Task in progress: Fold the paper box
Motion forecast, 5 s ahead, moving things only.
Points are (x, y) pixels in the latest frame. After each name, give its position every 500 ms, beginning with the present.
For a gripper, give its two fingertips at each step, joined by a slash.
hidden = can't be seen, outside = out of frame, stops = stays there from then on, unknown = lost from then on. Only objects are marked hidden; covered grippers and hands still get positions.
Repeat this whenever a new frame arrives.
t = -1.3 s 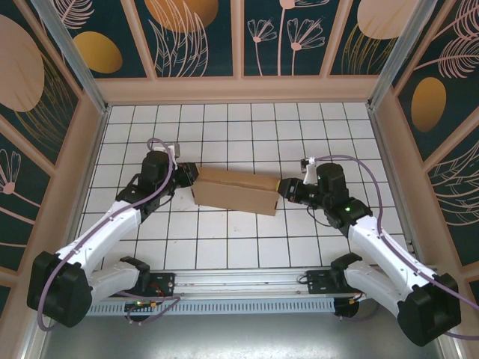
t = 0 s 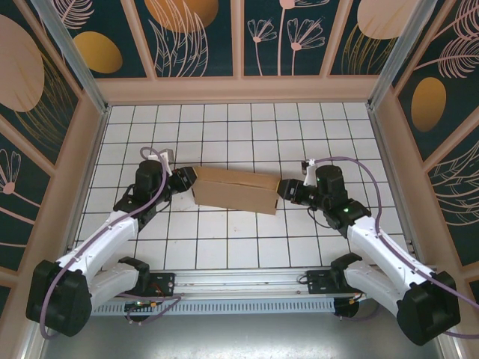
brown cardboard box: (236, 190) (234, 188) (235, 172) (236, 172) (237, 171) (239, 171) stops
robot's left gripper: (188, 173)/(194, 171) (190, 173)/(192, 171) (190, 162)/(190, 162) (197, 179)/(203, 178) (199, 178)/(205, 176) (209, 182)/(213, 180) (191, 165)/(210, 159) (149, 159)/(177, 158) (123, 169)/(150, 163) (129, 164)/(156, 161) (129, 164)/(156, 161)
robot's right gripper: (277, 186)/(285, 187) (275, 183)/(280, 184) (275, 161)/(279, 161) (277, 182)/(284, 182) (274, 177)/(277, 176) (265, 181)/(267, 181) (267, 168)/(284, 168) (278, 158)/(304, 149) (319, 170)/(346, 171) (322, 159)/(347, 161) (320, 160)/(345, 161)

